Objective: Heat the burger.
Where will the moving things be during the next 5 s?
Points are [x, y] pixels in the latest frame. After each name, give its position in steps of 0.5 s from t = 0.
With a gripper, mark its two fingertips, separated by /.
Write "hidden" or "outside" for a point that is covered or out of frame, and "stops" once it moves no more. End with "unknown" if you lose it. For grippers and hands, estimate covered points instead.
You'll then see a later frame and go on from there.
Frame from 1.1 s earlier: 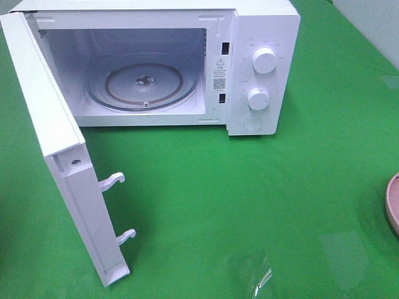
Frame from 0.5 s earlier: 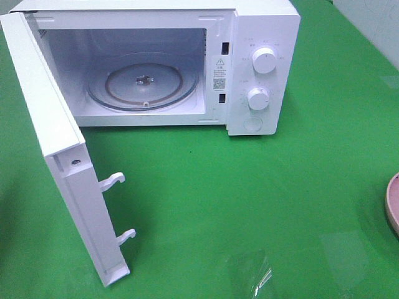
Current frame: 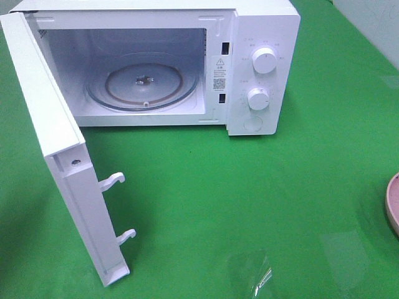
white microwave door: [62, 143] [62, 143] [62, 143] [83, 127] [104, 112] [117, 99] [120, 91] [123, 83] [125, 78] stops
black robot gripper: outside [19, 148]/[7, 184] [37, 153]/[21, 192] [64, 149]/[53, 182] [91, 146]/[84, 171] [112, 138]/[111, 158] [127, 125]/[131, 140] [141, 112]/[151, 123] [155, 102]/[171, 112] [169, 94]/[190, 112] [176, 89]/[199, 109]

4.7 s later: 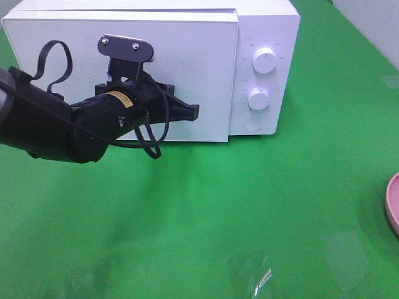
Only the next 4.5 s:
black robot gripper: [174, 92]/[198, 112] [177, 87]/[201, 108] [178, 86]/[202, 105] [184, 118]/[198, 137] [188, 157]/[193, 179] [133, 178]/[130, 211] outside outside outside outside

